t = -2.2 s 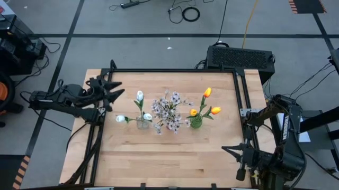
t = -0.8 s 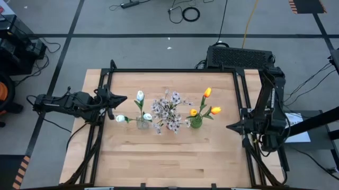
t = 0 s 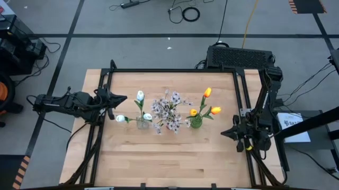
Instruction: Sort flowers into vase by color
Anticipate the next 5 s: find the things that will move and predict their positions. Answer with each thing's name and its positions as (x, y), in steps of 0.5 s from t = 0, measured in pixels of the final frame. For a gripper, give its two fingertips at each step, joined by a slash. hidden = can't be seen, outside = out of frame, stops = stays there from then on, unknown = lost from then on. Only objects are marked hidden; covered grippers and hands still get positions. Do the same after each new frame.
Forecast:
robot's left gripper: (128, 97)/(128, 98) (128, 97)/(128, 98) (133, 104)/(133, 105) (135, 109)/(135, 110) (133, 113)/(133, 113) stops
robot's right gripper: (221, 133)/(221, 133) (212, 133)/(212, 133) (206, 126)/(206, 126) (205, 122)/(205, 122) (206, 119)/(206, 119) (208, 119)/(208, 119) (210, 114)/(210, 114) (211, 109)/(211, 109) stops

